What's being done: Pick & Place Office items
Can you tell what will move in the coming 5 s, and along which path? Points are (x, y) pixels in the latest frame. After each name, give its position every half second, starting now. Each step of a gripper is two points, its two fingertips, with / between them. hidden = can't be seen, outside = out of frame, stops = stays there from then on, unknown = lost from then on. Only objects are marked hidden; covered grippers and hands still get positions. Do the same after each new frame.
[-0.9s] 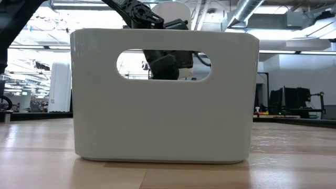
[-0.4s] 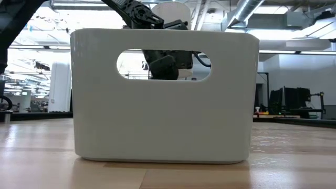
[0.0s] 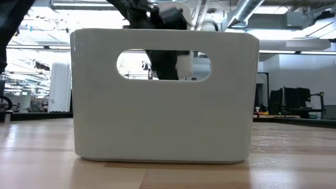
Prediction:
left gripper: (171, 96)/(183, 88) (141, 58)/(146, 42) (116, 48)/(126, 33) (97, 51)/(99, 36) (88, 52)/(82, 39) (89, 57)/(83, 43) (89, 61)/(83, 47) stops
right gripper: outside outside outside outside outside outside outside outside (244, 24)/(251, 8) (260, 38)/(269, 25) (265, 44)/(276, 33)

